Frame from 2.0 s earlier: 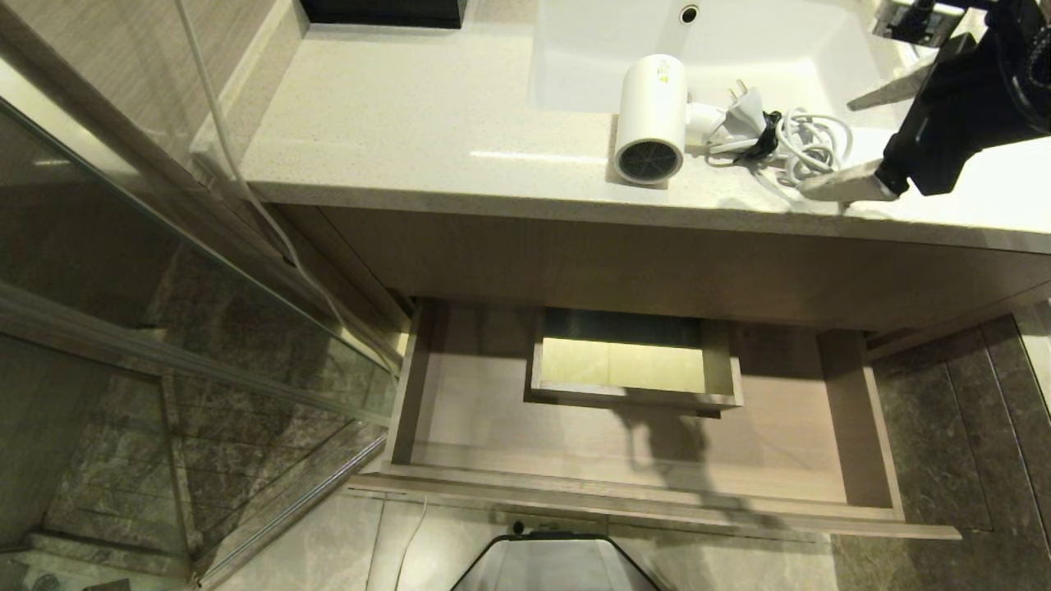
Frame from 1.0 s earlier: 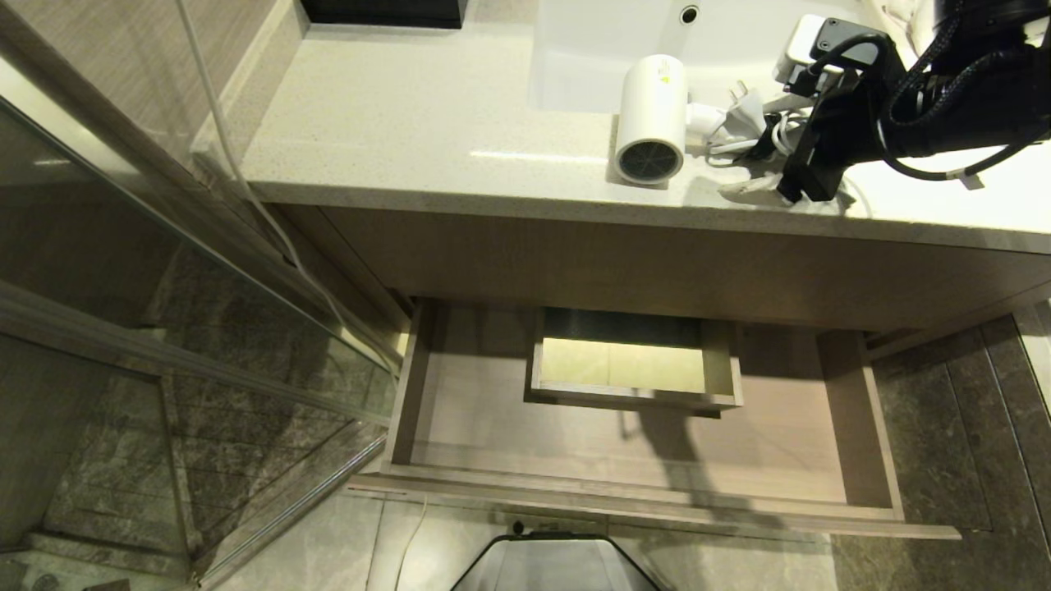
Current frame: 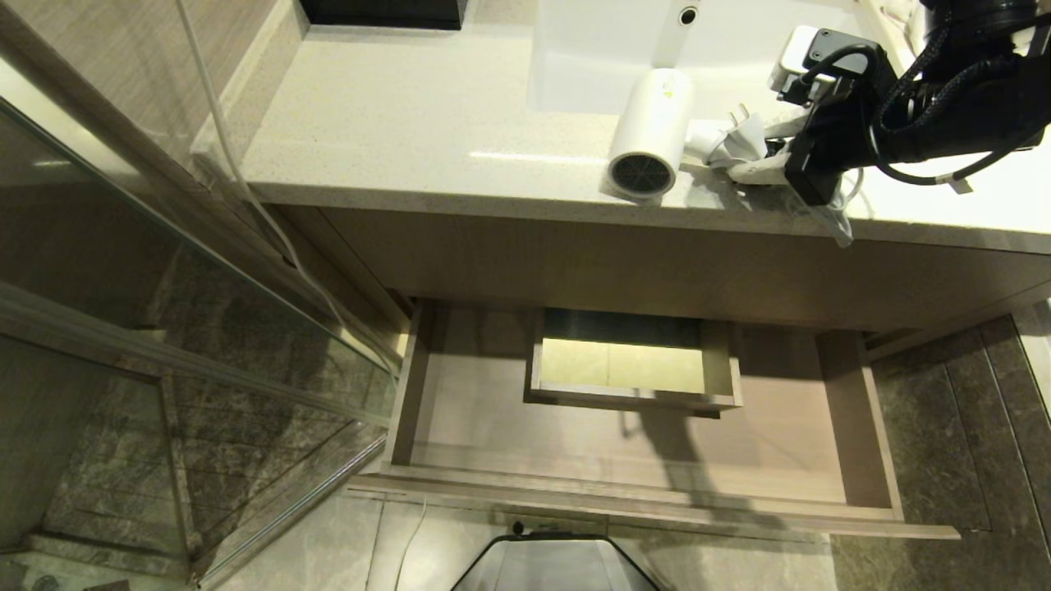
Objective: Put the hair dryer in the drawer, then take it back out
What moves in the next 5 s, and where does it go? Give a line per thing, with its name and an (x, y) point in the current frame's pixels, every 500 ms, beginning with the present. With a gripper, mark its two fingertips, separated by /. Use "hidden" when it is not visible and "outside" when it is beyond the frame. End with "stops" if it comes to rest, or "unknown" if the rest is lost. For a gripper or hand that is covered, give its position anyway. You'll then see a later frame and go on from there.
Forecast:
white hair dryer: (701, 146) (712, 152) (730, 148) (743, 137) (747, 138) (753, 145) (746, 148) (746, 149) stops
robot's right gripper: (725, 185)/(737, 153) (738, 190)/(750, 159) (754, 178)/(767, 150) (772, 158)/(785, 133) (793, 134)/(800, 122) (802, 144)/(808, 132) (794, 156)/(799, 145) (778, 181)/(799, 137) (775, 184)/(803, 119) (761, 198)/(791, 127) (759, 191)/(775, 150)

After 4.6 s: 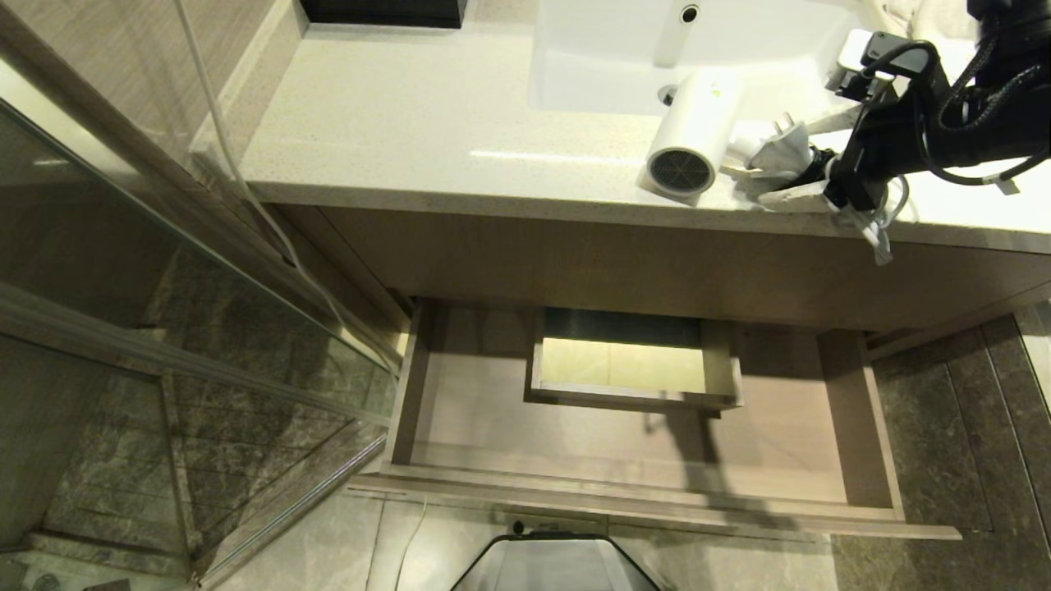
white hair dryer: (746, 149) (750, 158) (762, 160) (790, 152) (836, 145) (892, 164) (960, 213) (1005, 266) (1036, 294) (1044, 318) (1044, 339)
robot's right gripper: (758, 198)/(788, 127) (760, 190)/(774, 154) (772, 197)/(784, 163) (803, 176)/(816, 139) (844, 169)/(860, 129) (899, 204)/(915, 160) (979, 278)/(1001, 235) (1028, 349)/outside outside outside outside

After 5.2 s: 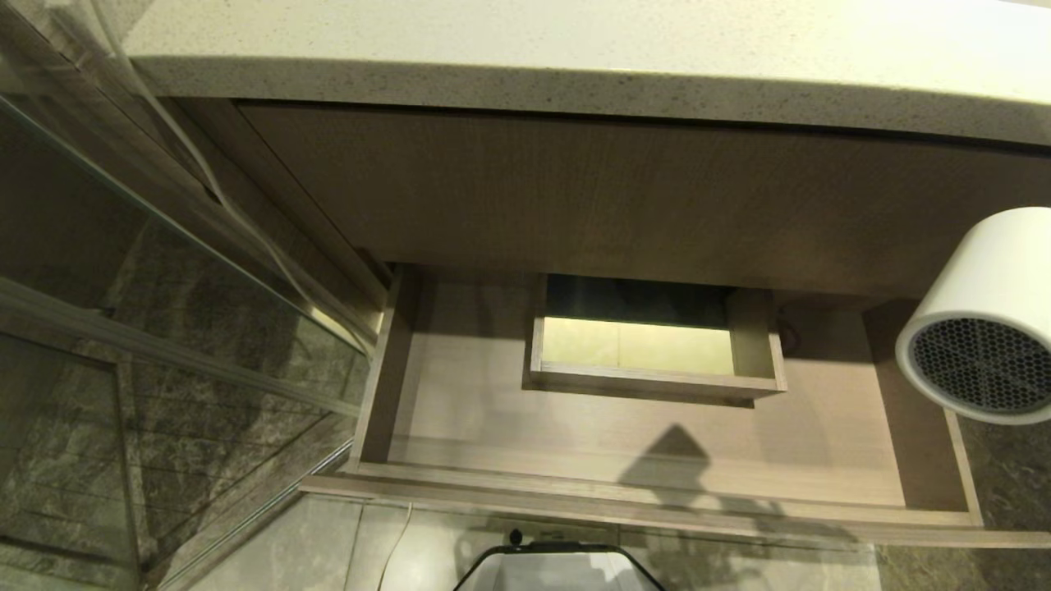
white hair dryer: (1044, 348) (1042, 354) (1039, 360) (1040, 360) (1043, 354) (1024, 341) (991, 323) (940, 296) (829, 229) (770, 215) (749, 234)
wooden drawer: (660, 405) (671, 396) (682, 385) (688, 380) (599, 373) (540, 371) (531, 374) stops
robot's right gripper: outside outside outside outside outside outside outside (953, 352)/(986, 324) (826, 252)/(854, 236) (762, 239)/(785, 225) (756, 258)/(778, 246)

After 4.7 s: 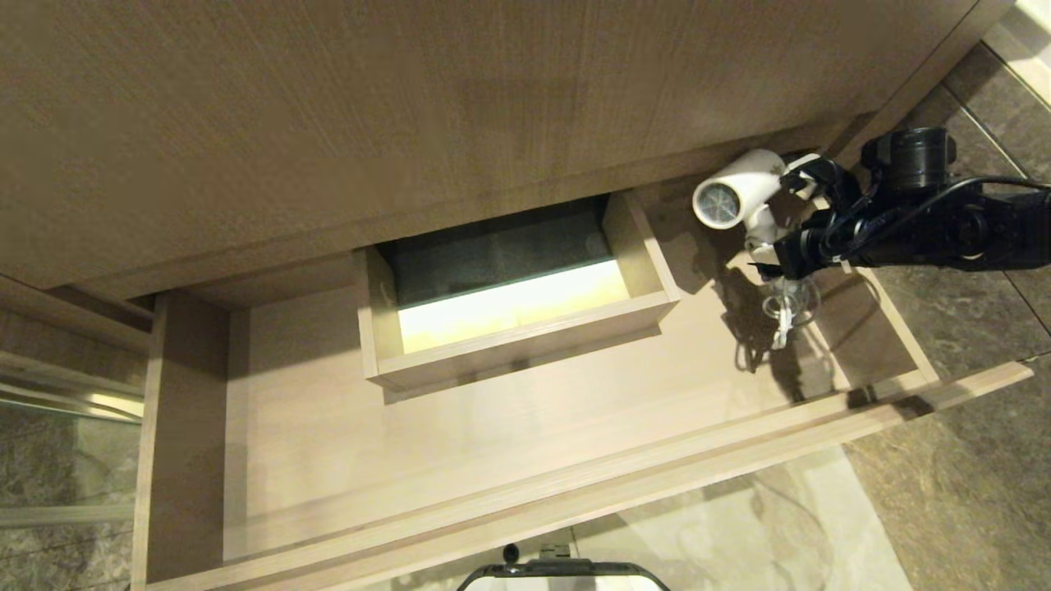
white hair dryer: (755, 225) (743, 242) (731, 259) (724, 269) (724, 269) (724, 269) (724, 269) (716, 253) (704, 227) (691, 201) hidden
wooden drawer: (524, 376) (524, 376) (524, 376) (524, 376) (524, 376) (524, 376) (524, 376) (518, 359) (509, 331) (499, 303) (489, 265)
robot's right gripper: (753, 246)/(775, 233) (756, 257)/(778, 245) (737, 273)/(757, 261) (724, 280)/(757, 260) (793, 250)/(824, 233) (930, 365)/(931, 364) (992, 508)/(994, 506) (937, 463)/(939, 462) (895, 418)/(897, 417) (865, 311)/(867, 310) (855, 265)/(857, 264)

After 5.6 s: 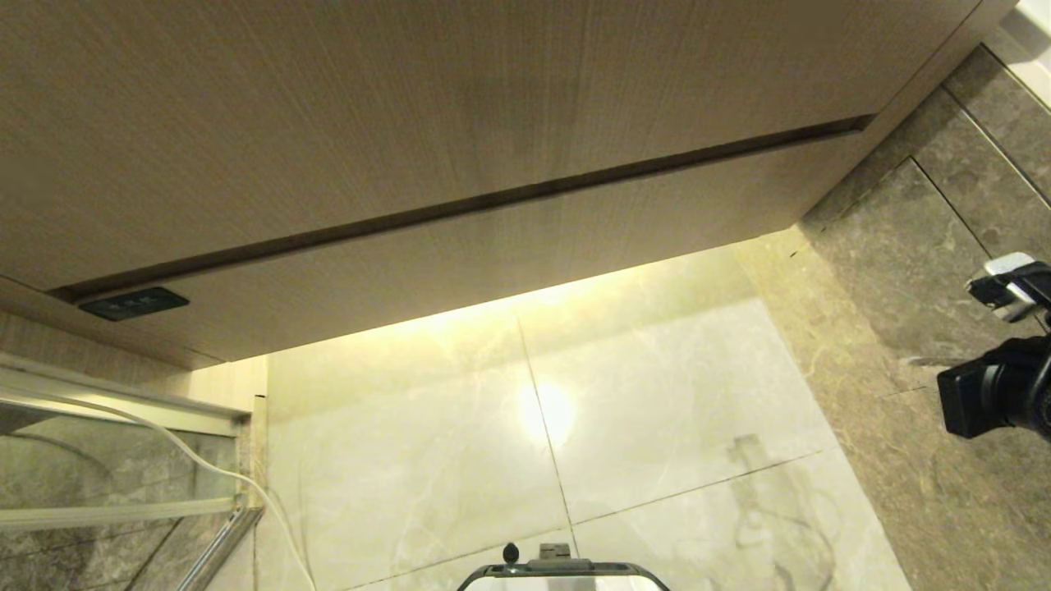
wooden drawer: (476, 217) (476, 217) (513, 215) (604, 212) (676, 211) stops
robot's right gripper: (897, 362)/(899, 361) (949, 411)/(951, 410) (982, 423)/(984, 421) (984, 420)/(987, 419) (985, 422)/(988, 421) (1007, 424)/(1010, 422) (938, 381)/(946, 372) (830, 398)/(839, 322) (801, 365)/(801, 278) (777, 339)/(789, 254) (762, 320)/(789, 238)

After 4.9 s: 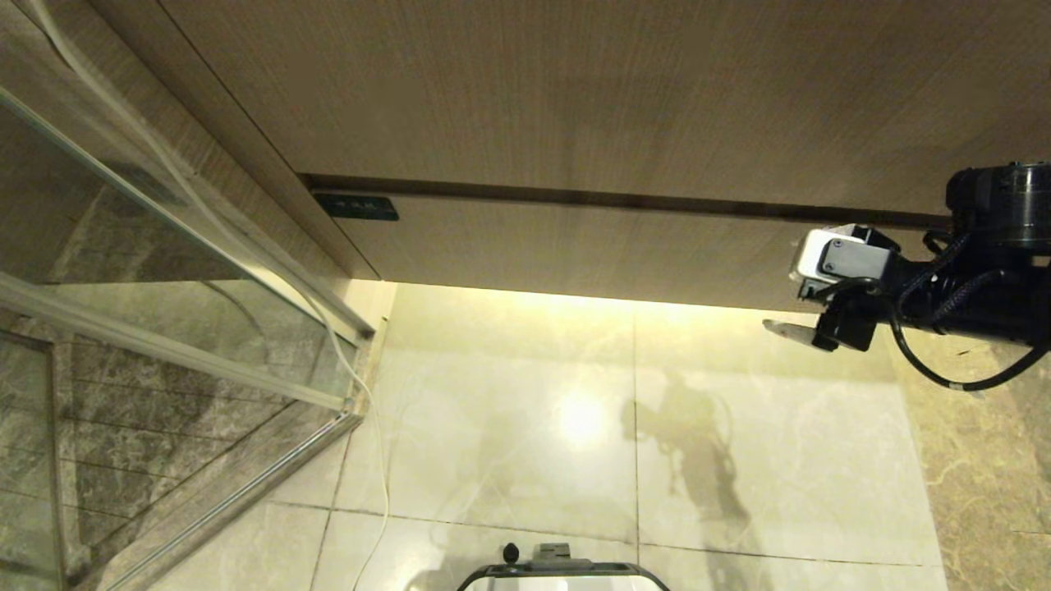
white hair dryer: hidden hidden hidden hidden hidden (869, 230) (871, 233) (874, 240) (878, 254) (885, 273) (890, 291)
wooden drawer: (683, 212) (683, 212) (683, 212) (683, 213) (683, 220) (684, 259) (685, 290) (685, 298) (685, 309) (685, 325) (686, 340)
robot's right gripper: (763, 324)/(789, 242) (756, 295)/(792, 212) (746, 298)/(779, 218) (732, 288)/(765, 210) (734, 318)/(759, 243) (762, 359)/(781, 285) (778, 375)/(795, 299) (858, 432)/(877, 351) (889, 440)/(924, 356) (908, 414)/(952, 358) (993, 293)/(995, 291)

